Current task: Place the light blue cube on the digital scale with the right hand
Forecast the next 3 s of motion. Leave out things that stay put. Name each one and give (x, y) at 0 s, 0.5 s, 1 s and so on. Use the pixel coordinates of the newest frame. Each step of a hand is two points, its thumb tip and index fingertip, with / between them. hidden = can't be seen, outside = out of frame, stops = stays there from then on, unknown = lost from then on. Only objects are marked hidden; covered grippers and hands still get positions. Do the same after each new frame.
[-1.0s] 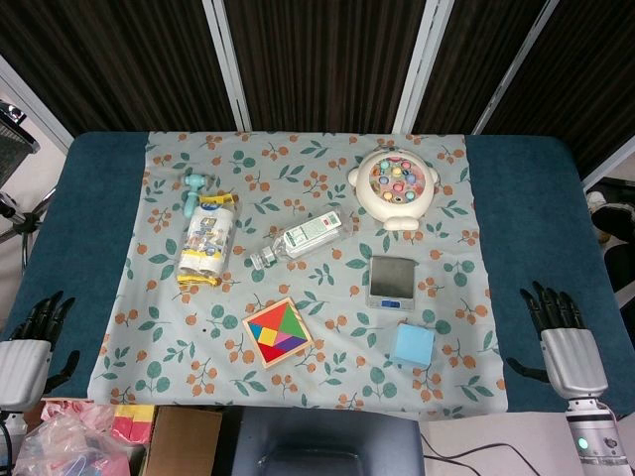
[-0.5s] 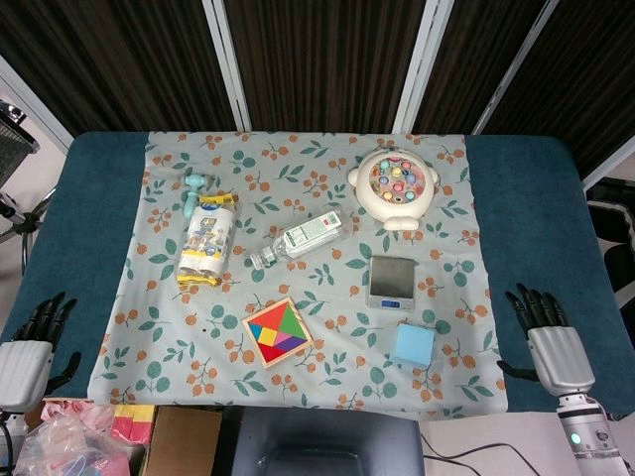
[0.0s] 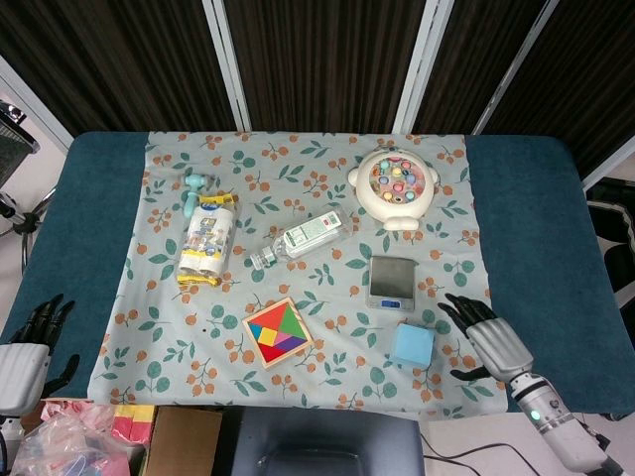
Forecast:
light blue cube: (412, 345) (412, 345) (418, 327) (420, 286) (408, 271) (405, 272) (403, 271)
left robot hand: (76, 355)/(73, 301) (78, 358)/(76, 303) (80, 359)/(79, 305) (83, 359)/(83, 305) stops
right robot hand: (450, 372)/(439, 304) (415, 372)/(397, 311) (411, 350)/(405, 303) (412, 305)/(413, 263) (402, 288)/(404, 244) (407, 294)/(407, 238) (420, 302)/(422, 235)

